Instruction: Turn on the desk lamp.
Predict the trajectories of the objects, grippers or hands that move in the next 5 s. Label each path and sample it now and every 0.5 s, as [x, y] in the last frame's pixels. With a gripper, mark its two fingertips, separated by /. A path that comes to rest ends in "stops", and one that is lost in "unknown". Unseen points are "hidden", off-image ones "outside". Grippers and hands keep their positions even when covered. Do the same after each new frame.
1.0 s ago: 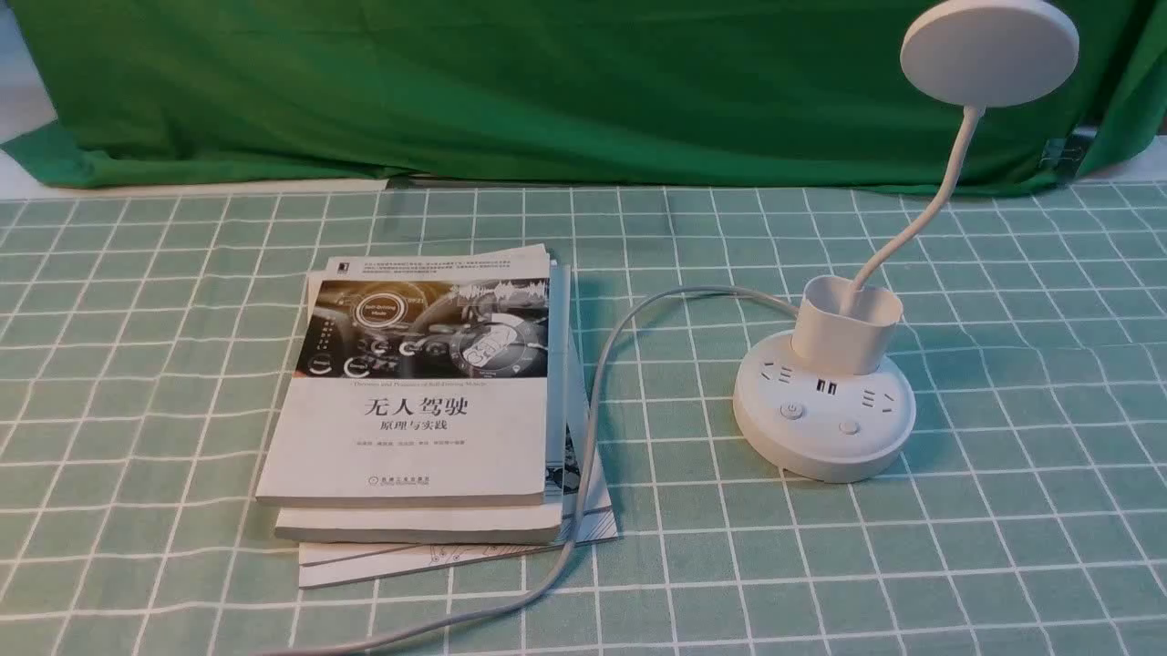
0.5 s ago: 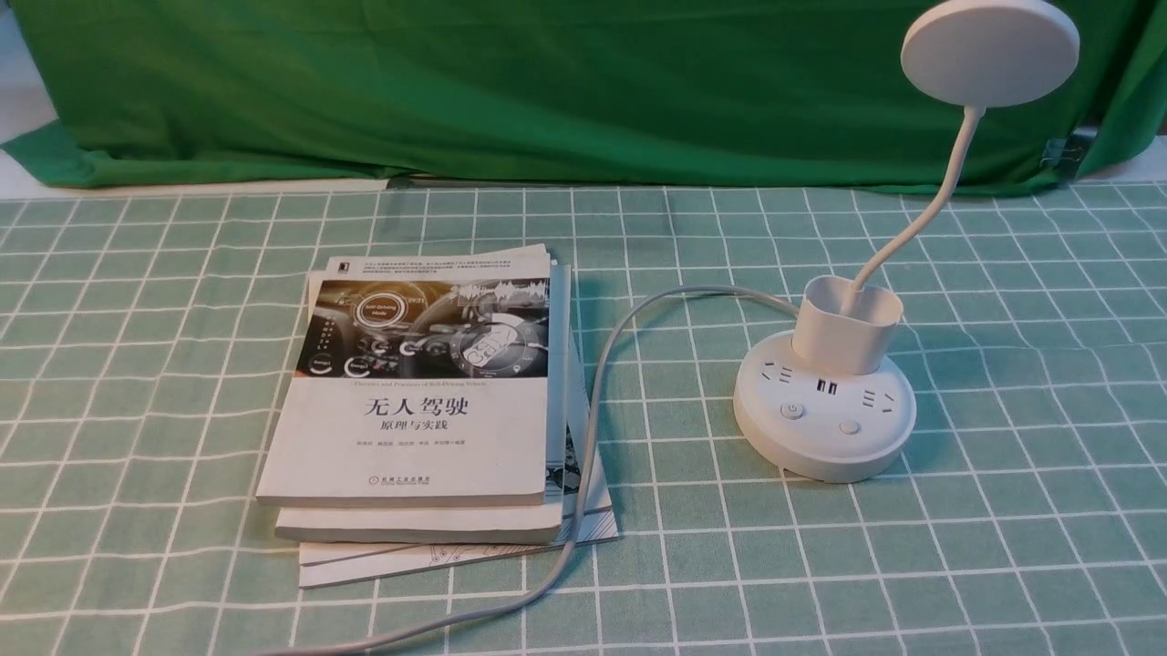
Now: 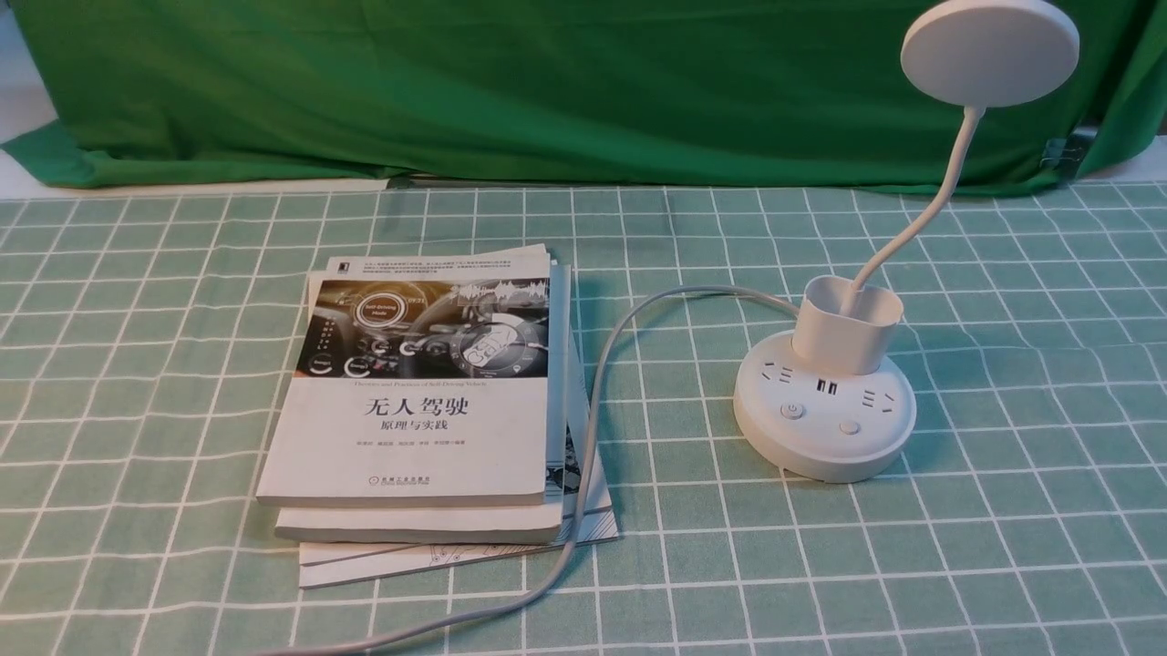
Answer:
black robot gripper: outside outside outside outside [972, 424]/[970, 398] [889, 429]/[890, 412] [821, 431]/[824, 421] [831, 413]/[835, 399] [901, 379]/[908, 348] outside outside

